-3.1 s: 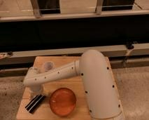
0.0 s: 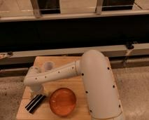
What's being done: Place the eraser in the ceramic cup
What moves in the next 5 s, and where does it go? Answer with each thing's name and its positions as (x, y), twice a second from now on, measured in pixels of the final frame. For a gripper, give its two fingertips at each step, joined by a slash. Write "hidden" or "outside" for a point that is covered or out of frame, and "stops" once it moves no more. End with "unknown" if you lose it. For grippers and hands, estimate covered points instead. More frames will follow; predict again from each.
robot's right gripper: (45, 102)/(27, 108) (45, 103)/(27, 108) (44, 103)/(26, 108) (45, 102)/(27, 108) (46, 102)/(28, 107) (46, 102)/(28, 107) (47, 104)/(29, 107) (46, 105)/(28, 107) (45, 107)/(27, 107) stops

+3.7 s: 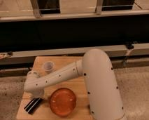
robot's right gripper: (45, 106)/(27, 107) (44, 107)/(27, 107) (45, 108)/(28, 106) (45, 107)/(29, 105) (46, 106)/(29, 104) (46, 106)/(30, 103) (46, 108)/(30, 103) (45, 109)/(29, 104) (41, 108)/(31, 105) (37, 107)/(35, 106) (36, 107)/(35, 106)

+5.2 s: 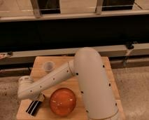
black eraser with white stripes: (35, 105) (36, 103) (37, 102) (37, 99) (38, 97) (37, 95) (36, 92) (34, 89) (33, 87) (32, 85) (31, 83)
robot's right gripper: (36, 107)/(35, 106) (37, 105)/(36, 104) (37, 103)/(36, 103) (38, 100)/(37, 100) (38, 98)/(37, 98) (38, 97)/(37, 97) (37, 93)/(35, 93) (35, 90)/(34, 90) (33, 87)/(32, 87) (33, 86)/(31, 86) (32, 84)/(31, 84)

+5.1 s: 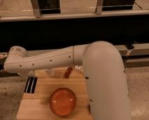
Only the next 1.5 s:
black eraser with white stripes: (31, 83) (31, 80) (32, 78) (33, 78)
robot's right gripper: (32, 83)/(30, 84) (32, 81)/(31, 81) (32, 77)/(31, 77) (32, 77)/(31, 77)

